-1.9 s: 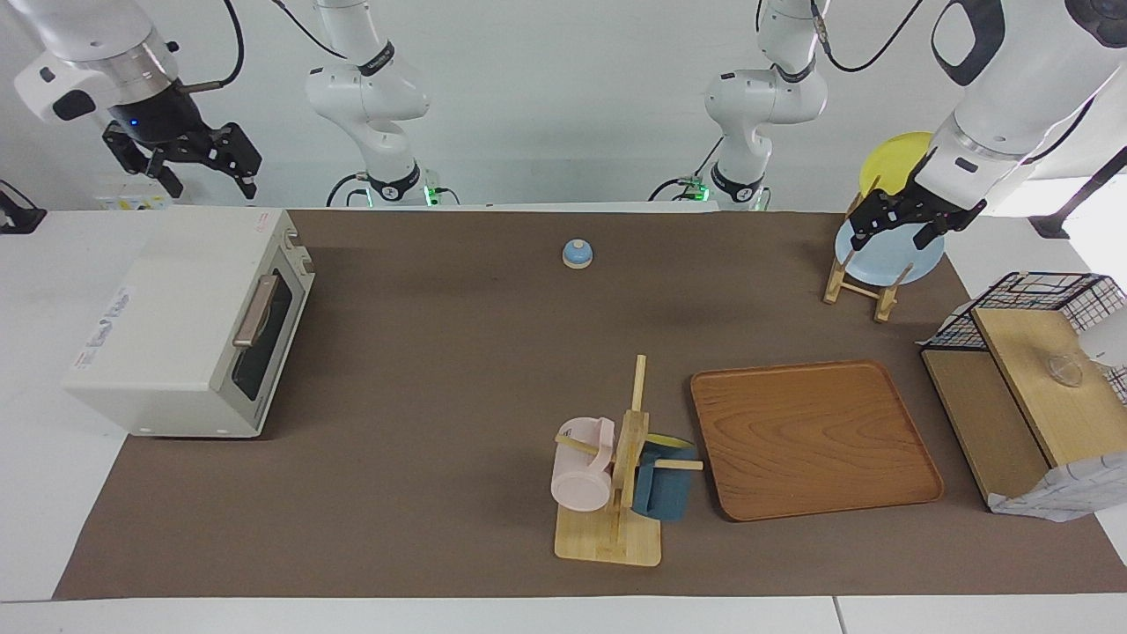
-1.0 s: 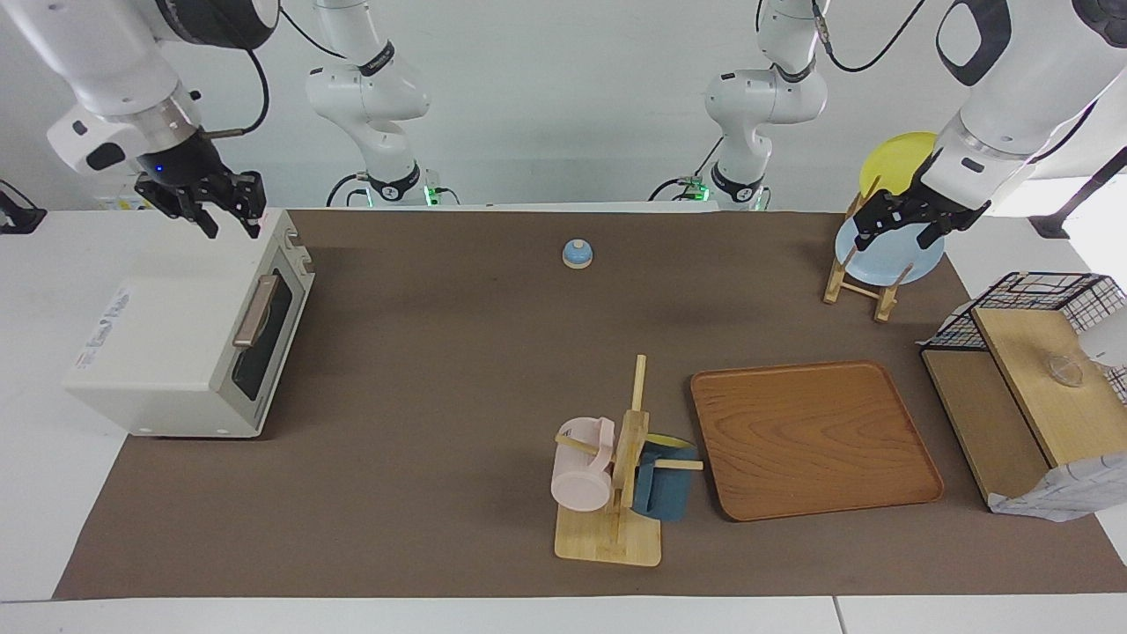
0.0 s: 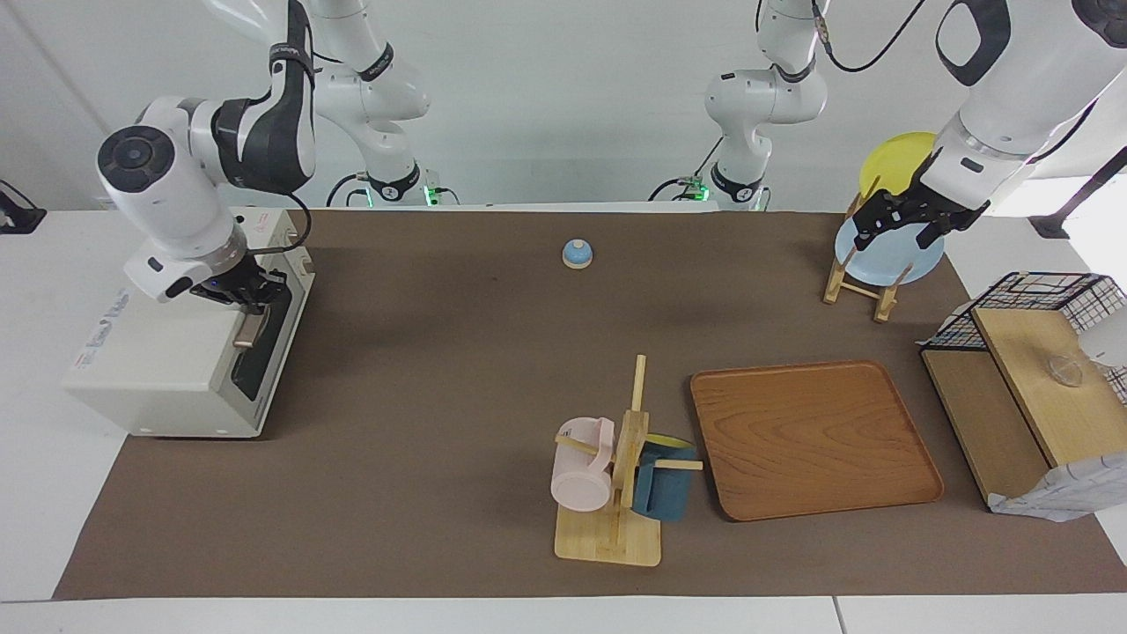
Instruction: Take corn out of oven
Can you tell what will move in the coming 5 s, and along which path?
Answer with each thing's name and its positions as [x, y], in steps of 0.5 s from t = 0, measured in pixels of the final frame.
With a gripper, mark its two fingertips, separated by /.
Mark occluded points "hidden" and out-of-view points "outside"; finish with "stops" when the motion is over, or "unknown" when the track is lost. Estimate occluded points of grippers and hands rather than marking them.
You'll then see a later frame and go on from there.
toaster oven door: [266, 333] [275, 336] [319, 354] stops
pale green plate: hidden [236, 322] [250, 326] [257, 328] [264, 328] [269, 328] [274, 331] [279, 337] [381, 342] [533, 343] [588, 343]
yellow corn cob: hidden [243, 319] [271, 319] [282, 324] [282, 325] [283, 326] [286, 328] [290, 332] [381, 339] [517, 343] [574, 341]
robot's left gripper: [864, 245]/[921, 242] [869, 245]/[926, 242] [869, 245]/[926, 242] [869, 245]/[926, 242] [869, 245]/[926, 242] [869, 245]/[926, 242] [869, 245]/[926, 242] [869, 245]/[926, 242] [869, 245]/[926, 242] [879, 245]/[935, 241] [893, 245]/[947, 239]
robot's right gripper: [258, 308]/[258, 308] [284, 318]/[285, 318] [363, 382]/[364, 382] [372, 399]/[373, 399] [384, 370]/[397, 371] [320, 334]/[355, 341] [311, 337]/[342, 341] [322, 336]/[326, 336] [416, 328]/[418, 329] [583, 347]/[584, 347] [630, 340]/[641, 343]

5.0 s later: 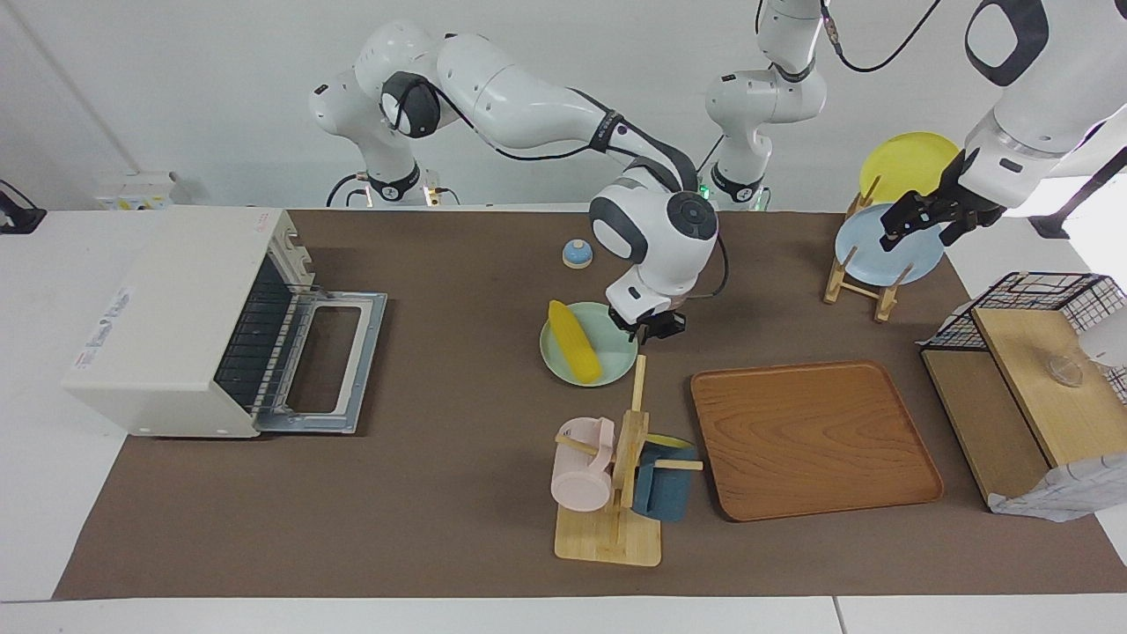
toaster oven door: [324, 361] [324, 361] [324, 361] [324, 361] [324, 361] [324, 360] [315, 353] [278, 336] [266, 333] stops
yellow corn cob: [572, 342] [581, 342] [578, 343] [578, 343] [578, 343] [578, 343] [581, 344] [595, 349] [688, 369] [797, 391] [855, 426]
robot's left gripper: [892, 245]/[946, 239] [867, 245]/[919, 241] [712, 289]/[761, 281] [628, 324]/[676, 316] [571, 345]/[618, 336] [551, 349]/[596, 342] [560, 354]/[594, 348] [578, 355]/[605, 351] [666, 370]/[696, 367] [780, 401]/[809, 396] [839, 437]/[866, 430]
robot's right gripper: [630, 340]/[639, 342] [577, 333]/[628, 343] [438, 355]/[467, 357] [405, 355]/[405, 355] [383, 358]/[383, 358] [378, 360]/[378, 360] [370, 352]/[370, 352] [287, 310]/[288, 309] [271, 292]/[283, 290] [189, 193]/[251, 188] [182, 194]/[250, 191]

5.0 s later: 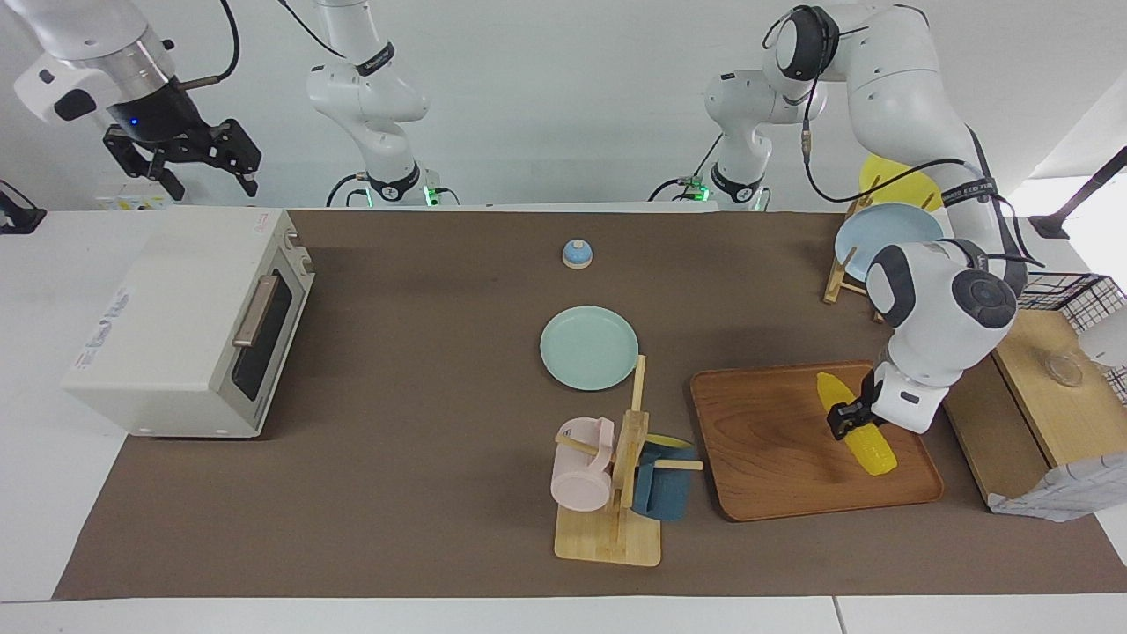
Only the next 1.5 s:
yellow corn cob: [856, 424] [833, 456] [826, 453] [822, 453]
robot's left gripper: [839, 434]/[867, 427] [816, 465]/[845, 459] [807, 449]/[857, 442] [844, 344]/[901, 337]

